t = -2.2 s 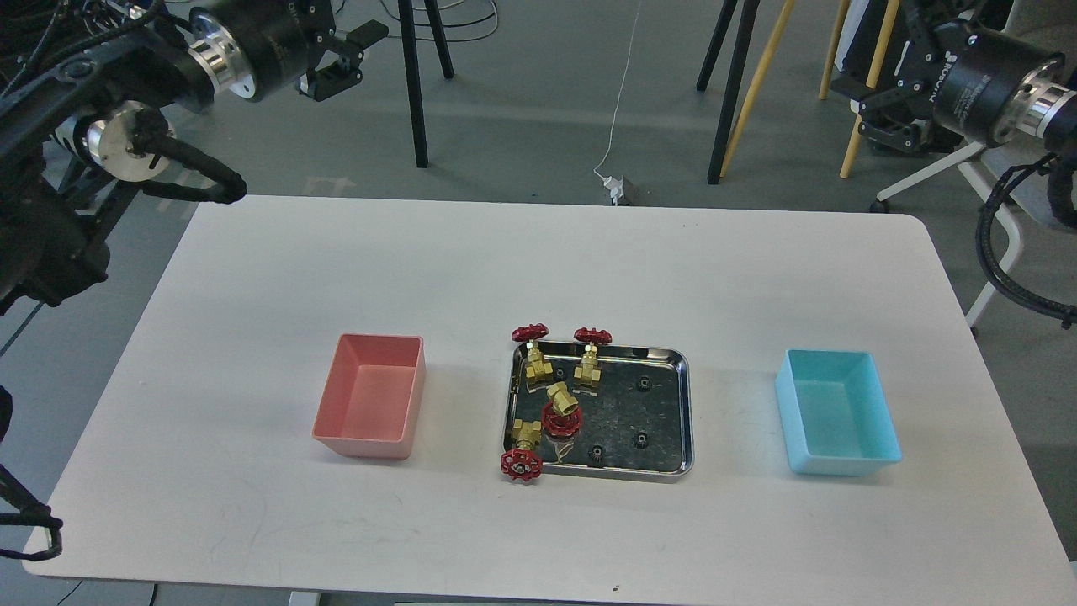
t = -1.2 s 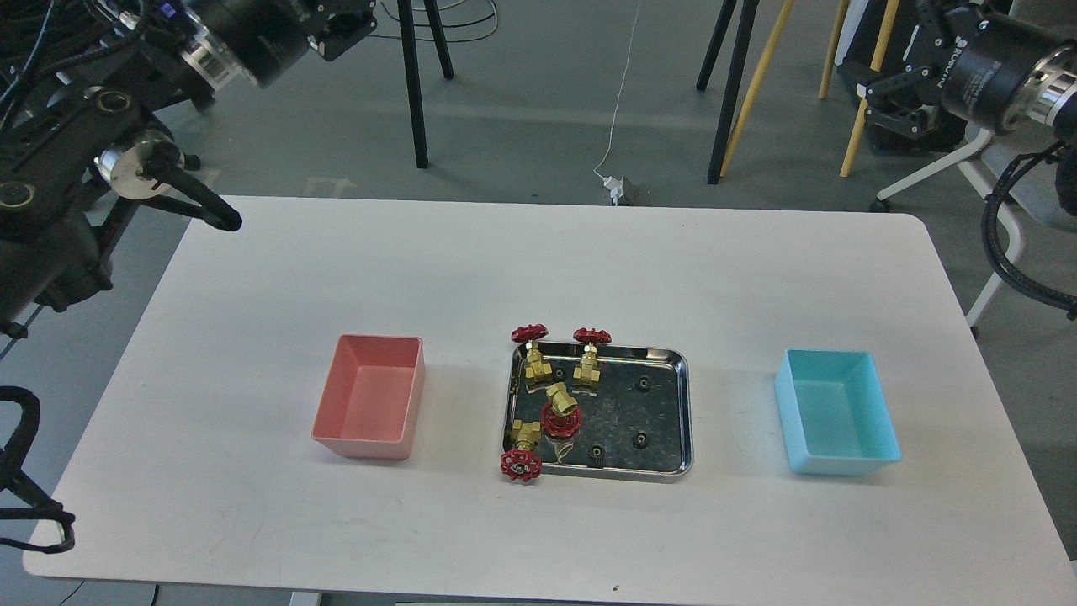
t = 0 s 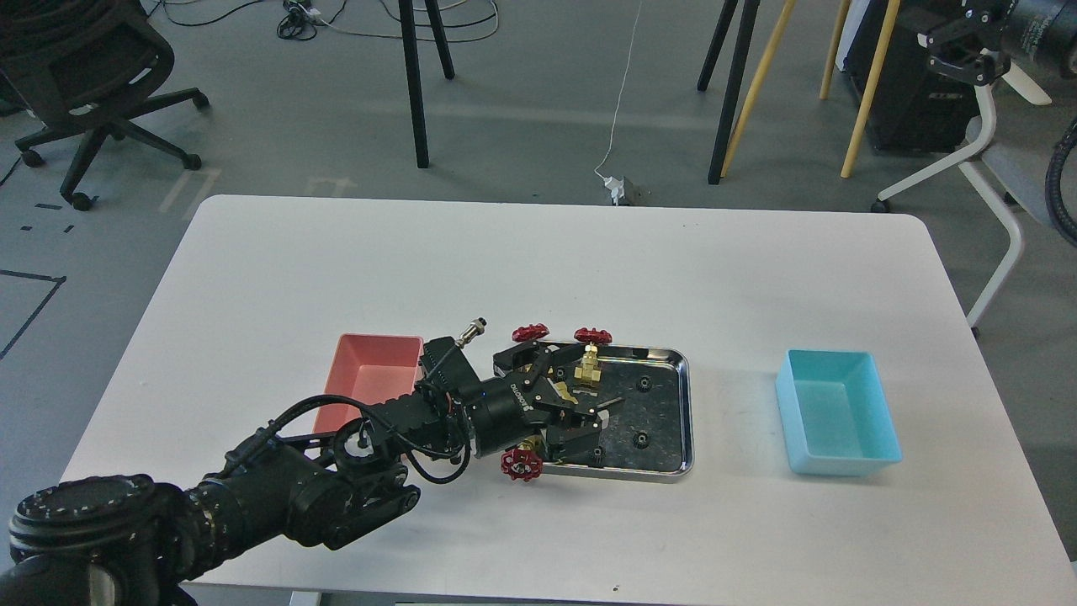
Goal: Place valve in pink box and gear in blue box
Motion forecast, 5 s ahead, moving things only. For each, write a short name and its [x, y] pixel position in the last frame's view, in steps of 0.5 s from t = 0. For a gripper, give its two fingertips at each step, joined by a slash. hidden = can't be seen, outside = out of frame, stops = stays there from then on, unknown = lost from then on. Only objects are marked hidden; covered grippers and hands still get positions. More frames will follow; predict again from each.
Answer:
brass valve with red handwheel: [562, 412] [562, 412] [562, 411] [571, 404] [553, 374] [437, 341] [365, 357] [371, 372] [377, 388] [380, 401] [380, 401]
robot's left gripper: [614, 401]/[573, 356] [577, 411]/[539, 370] [571, 414]/[551, 389] [564, 403]/[562, 401] [599, 375]/[597, 372] [423, 325]/[420, 322] [359, 368]/[351, 362] [378, 374]/[342, 348] [382, 349]/[338, 324] outside outside
robot's right gripper: outside/[898, 11] outside/[895, 18] outside/[893, 28] outside/[892, 43] outside/[896, 44] outside/[886, 46] outside/[881, 45] outside/[880, 43] outside/[873, 43] [708, 129]/[751, 171] [615, 392]/[666, 362]

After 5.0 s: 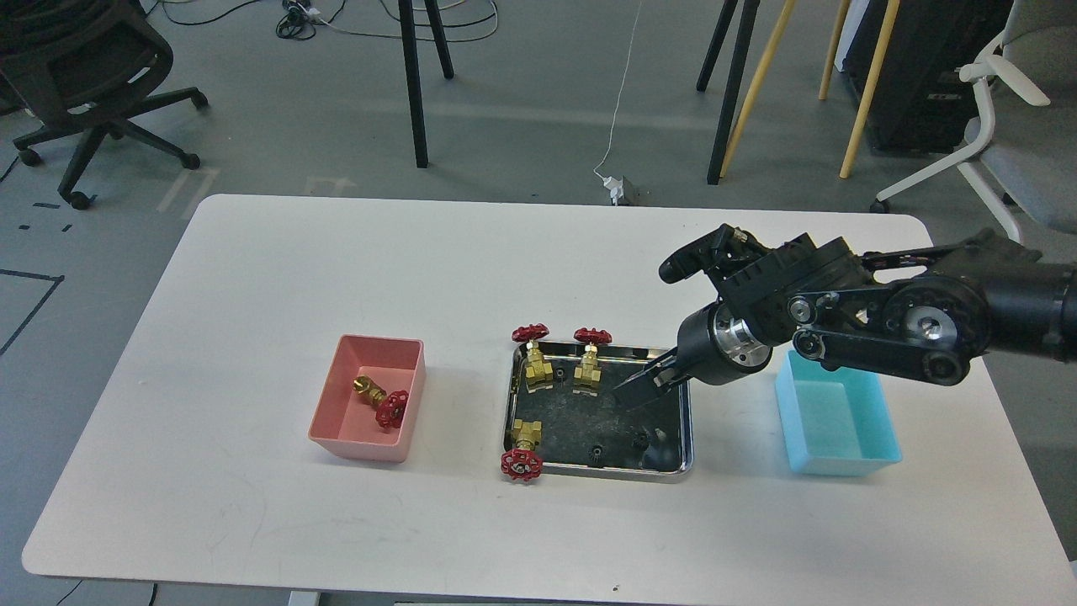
small black gear: [641, 439] [641, 439] hidden hidden hidden hidden hidden hidden [688, 363] [852, 384] [845, 416]
robot's right gripper: [615, 394]/[666, 363] [611, 440]/[652, 396] [616, 461]/[651, 421] [627, 448]/[652, 421] [627, 446]/[645, 426] [625, 444]/[642, 425] [627, 444]/[637, 433] [619, 418]/[623, 413] [694, 326]/[699, 322] [849, 383]/[856, 381] [827, 412]/[871, 403]

